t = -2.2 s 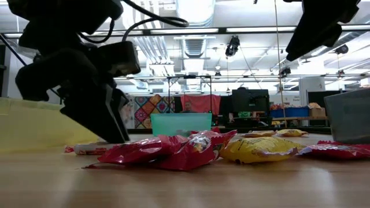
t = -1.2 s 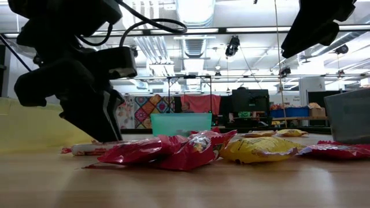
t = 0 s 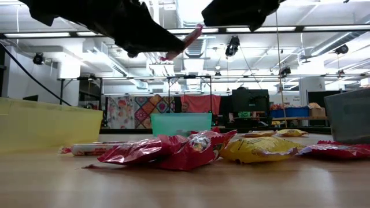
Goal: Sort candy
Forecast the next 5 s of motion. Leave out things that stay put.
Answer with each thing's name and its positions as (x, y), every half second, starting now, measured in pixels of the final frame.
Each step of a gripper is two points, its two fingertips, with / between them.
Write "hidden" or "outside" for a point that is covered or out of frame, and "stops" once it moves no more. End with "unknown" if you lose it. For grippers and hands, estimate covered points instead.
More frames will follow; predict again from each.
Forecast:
pink wrapped candy roll: (183, 44) (184, 35) (183, 36) (184, 44) (184, 72) (187, 109) (187, 112) (187, 124) (187, 133) stops
robot's left gripper: (181, 46)/(181, 46) (186, 33)/(186, 33) (186, 34)/(186, 33) (176, 46)/(177, 42) (139, 59)/(138, 54) (130, 70)/(129, 67) (129, 71)/(128, 68) (123, 70)/(120, 64) (131, 47)/(129, 34) (149, 77)/(148, 66) (161, 87)/(161, 79)
robot's right gripper: (203, 17)/(204, 24) (194, 20)/(196, 26) (192, 22)/(192, 24) (191, 27)/(191, 29) (187, 63)/(188, 63) (185, 106)/(187, 106) (187, 105)/(192, 105) (194, 76)/(197, 76) (213, 51)/(214, 53) (242, 63)/(241, 66) (239, 68)/(239, 68)

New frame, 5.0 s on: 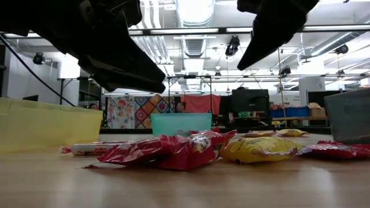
red candy packet: (205, 134) (205, 134) (205, 134) (204, 134) (202, 134) (197, 134) (191, 134) (189, 135) (189, 135) (187, 136) (184, 137)
robot's left gripper: (161, 87)/(161, 79) (157, 95)/(156, 90) (144, 90)/(144, 92) (150, 82)/(152, 80) (150, 83)/(152, 78) (151, 82)/(153, 78) (149, 84)/(152, 79) (152, 81)/(155, 77) (154, 80)/(157, 77) stops
robot's right gripper: (239, 68)/(239, 68) (222, 66)/(224, 67) (209, 105)/(213, 104) (214, 132)/(220, 130) (209, 135)/(215, 134) (210, 137)/(210, 137) (199, 123)/(199, 123) (187, 110)/(187, 110) (189, 113)/(191, 112) (188, 132)/(196, 129) (187, 138)/(192, 137)

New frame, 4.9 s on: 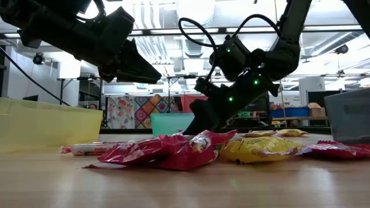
red candy packet: (184, 138) (181, 132) (199, 98) (313, 73) hidden hidden hidden hidden hidden hidden hidden
pink wrapped candy roll: (198, 138) (198, 138) (198, 138) (198, 138) (198, 138) (198, 138) (198, 138) (198, 138) (199, 125) (199, 103) (178, 85)
robot's left gripper: (155, 80)/(159, 77) (155, 81)/(159, 78) (155, 80)/(159, 77) (162, 70)/(164, 65) (167, 68)/(170, 63) (172, 59)/(175, 53) (182, 65)/(187, 60) (193, 119)/(199, 121) (191, 136)/(194, 138) (194, 101)/(195, 101) (164, 85)/(164, 85)
robot's right gripper: (186, 138)/(192, 137) (189, 137)/(190, 136) (190, 95)/(190, 95) (317, 50)/(317, 51) outside outside (339, 72)/(336, 78) (302, 49)/(299, 58) (295, 47)/(292, 56) (251, 24)/(249, 30) (247, 28)/(246, 32)

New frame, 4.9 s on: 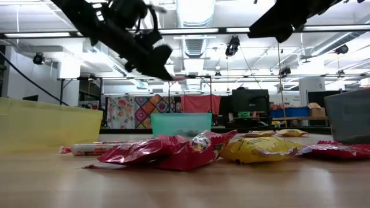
pink wrapped candy roll: (180, 78) (175, 103) (178, 116) (180, 132) stops
robot's left gripper: (168, 79)/(169, 79) (167, 102)/(168, 102) (169, 103)/(171, 103) (172, 81)/(176, 79) (164, 52)/(164, 46) (145, 69)/(145, 64) (129, 83)/(128, 78) (130, 71)/(128, 65) (123, 70)/(121, 63) (113, 87)/(110, 81) (116, 87)/(113, 83)
robot's right gripper: (250, 29)/(248, 35) (245, 32)/(244, 36) (244, 35)/(243, 39) (239, 33)/(240, 38) (234, 42)/(234, 47) (260, 82)/(261, 84) (261, 98)/(262, 98) (263, 103)/(265, 103) (259, 101)/(262, 101) (265, 108)/(270, 109) (259, 124)/(263, 124)

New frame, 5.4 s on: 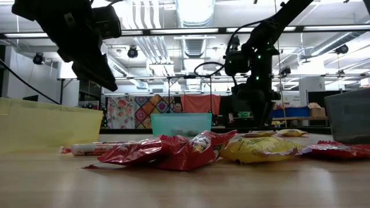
yellow candy packet: (259, 135) (258, 135) (257, 135) (255, 136) (248, 137) (240, 137) stops
robot's left gripper: (113, 87)/(111, 82) (117, 84)/(115, 79) (127, 79)/(126, 75) (143, 62)/(143, 58) (145, 59)/(145, 55) (145, 59)/(146, 55) (148, 60)/(149, 56) (185, 87)/(186, 86) (210, 117)/(210, 117) (224, 128)/(224, 128) (224, 128)/(224, 128)
robot's right gripper: (258, 125)/(262, 124) (256, 124)/(259, 124) (251, 128)/(255, 127) (245, 132)/(249, 132) (236, 123)/(240, 123) (241, 138)/(246, 137) (217, 122)/(221, 124) (238, 126)/(241, 126) (249, 121)/(251, 121) (249, 110)/(251, 111) (255, 118)/(257, 119)

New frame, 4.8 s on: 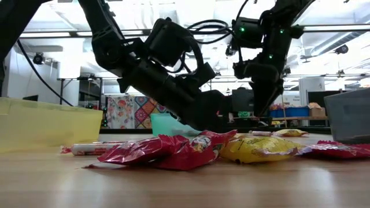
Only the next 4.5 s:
robot's left gripper: (224, 128)/(224, 128) (224, 128)/(224, 128) (227, 123)/(227, 123) (227, 122)/(227, 122) (227, 122)/(227, 122) (227, 122)/(227, 122) (221, 130)/(221, 130) (220, 132)/(220, 132) (220, 132)/(220, 132) (222, 138)/(222, 138)
robot's right gripper: (256, 116)/(258, 117) (251, 122)/(254, 123) (251, 125)/(253, 126) (250, 125)/(253, 126) (248, 124)/(251, 125) (247, 124)/(250, 125) (247, 124)/(250, 125) (247, 124)/(250, 125) (246, 124)/(250, 125) (252, 126)/(256, 127)

